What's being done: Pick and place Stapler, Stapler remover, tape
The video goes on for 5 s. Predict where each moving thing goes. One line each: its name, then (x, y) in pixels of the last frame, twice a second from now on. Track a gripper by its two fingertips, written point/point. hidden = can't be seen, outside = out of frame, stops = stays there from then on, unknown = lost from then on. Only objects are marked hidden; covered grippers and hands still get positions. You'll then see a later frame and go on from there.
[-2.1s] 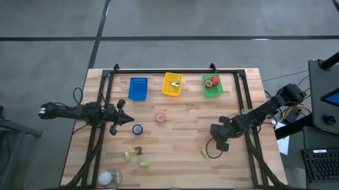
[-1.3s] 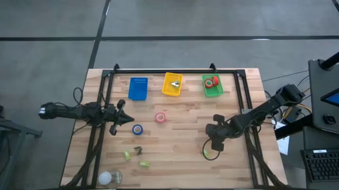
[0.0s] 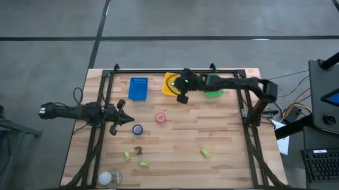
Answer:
robot's right gripper: (176, 87)/(176, 87) (174, 81)/(174, 81) (173, 79)/(173, 79) (173, 80)/(174, 77) (177, 98)/(178, 95) (183, 117)/(183, 114) (190, 132)/(190, 129) (191, 138)/(191, 137) (192, 141)/(192, 140) (198, 145)/(199, 142) (208, 151)/(210, 147)

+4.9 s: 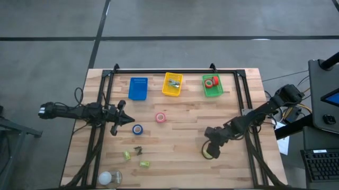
robot's left gripper: (134, 121)/(134, 121) (134, 121)/(134, 121) (134, 121)/(134, 121) (134, 121)/(134, 121) (134, 121)/(134, 121) (134, 121)/(134, 121) (134, 121)/(134, 121) (134, 121)/(134, 121) (128, 109)/(128, 109) (133, 98)/(133, 98) (155, 103)/(157, 108)
robot's right gripper: (208, 151)/(210, 147) (203, 149)/(205, 144) (199, 140)/(200, 136) (201, 127)/(201, 127) (211, 120)/(211, 120) (220, 118)/(220, 118) stops

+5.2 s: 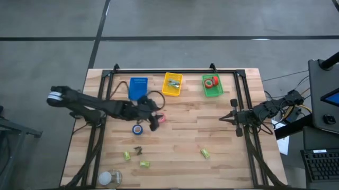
pink tape roll: (160, 117) (160, 117) hidden hidden (176, 108) (184, 93) (191, 86) (193, 101) (193, 117) stops
robot's left gripper: (161, 108)/(163, 114) (164, 117)/(166, 123) (163, 118)/(165, 124) (165, 118)/(166, 120) (176, 111)/(177, 113) (188, 91)/(189, 93) (193, 83)/(194, 85) (193, 105)/(193, 107) (192, 120)/(192, 122) stops
robot's right gripper: (219, 120)/(219, 120) (219, 120)/(219, 120) (219, 120)/(219, 120) (219, 120)/(219, 120) (219, 120)/(219, 120) (219, 120)/(219, 120) (219, 120)/(219, 120) (219, 120)/(219, 120) (222, 123)/(222, 123) (214, 118)/(214, 117) (203, 116)/(203, 111)

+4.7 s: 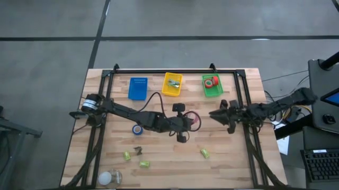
pink tape roll: (192, 118) (191, 116) (189, 116) (193, 108) (199, 97) hidden hidden hidden hidden (209, 81) (209, 81)
robot's left gripper: (193, 118)/(193, 121) (191, 118)/(191, 120) (190, 118)/(190, 120) (190, 117)/(190, 119) (189, 114)/(190, 120) (192, 115)/(194, 121) (191, 116)/(193, 122) (191, 116)/(193, 122) (190, 116)/(192, 122) (167, 113)/(169, 118) (145, 118)/(148, 121)
robot's right gripper: (210, 116)/(209, 114) (200, 115)/(200, 110) (192, 117)/(193, 111) (191, 115)/(191, 112) (196, 105)/(197, 102) (205, 86)/(207, 85) (206, 79)/(209, 78) (206, 80)/(209, 79) (209, 76)/(214, 74) (207, 85)/(211, 82) (204, 92)/(207, 88)

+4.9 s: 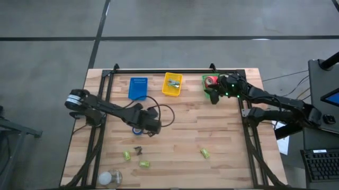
blue tape roll: (138, 129) hidden hidden hidden hidden hidden (178, 120) (183, 117) stops
robot's left gripper: (149, 117)/(151, 121) (143, 129)/(146, 132) (142, 129)/(145, 132) (141, 130)/(144, 133) (146, 131)/(147, 132) (168, 128)/(169, 130) (181, 122)/(181, 124) (185, 118)/(185, 120) stops
robot's right gripper: (204, 91)/(208, 87) (203, 93)/(206, 90) (203, 93)/(206, 90) (203, 94)/(206, 90) (203, 95)/(205, 91) (201, 103)/(202, 98) (199, 108)/(199, 102) (195, 111)/(194, 105) (185, 117)/(184, 110) (183, 116)/(182, 111) (183, 114)/(183, 113)

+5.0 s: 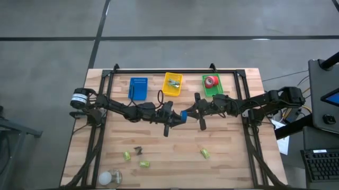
blue tape roll: (184, 116) (193, 106) (203, 95) (212, 85) (211, 86) (211, 88) stops
robot's left gripper: (186, 119)/(186, 121) (185, 115)/(186, 120) (184, 110)/(185, 116) (184, 110)/(185, 116) (184, 111)/(185, 117) (183, 112)/(184, 118) (183, 112)/(184, 118) (183, 112)/(184, 118) (183, 111)/(184, 117) (183, 111)/(185, 117) (185, 110)/(187, 116)
robot's right gripper: (183, 114)/(183, 113) (185, 109)/(185, 108) (195, 105)/(195, 104) (215, 84)/(216, 84) (215, 83)/(216, 82) (213, 87)/(215, 85) (209, 89)/(215, 85) (207, 92)/(213, 87) (204, 117)/(206, 112) (207, 138)/(209, 133) (205, 153)/(208, 147)

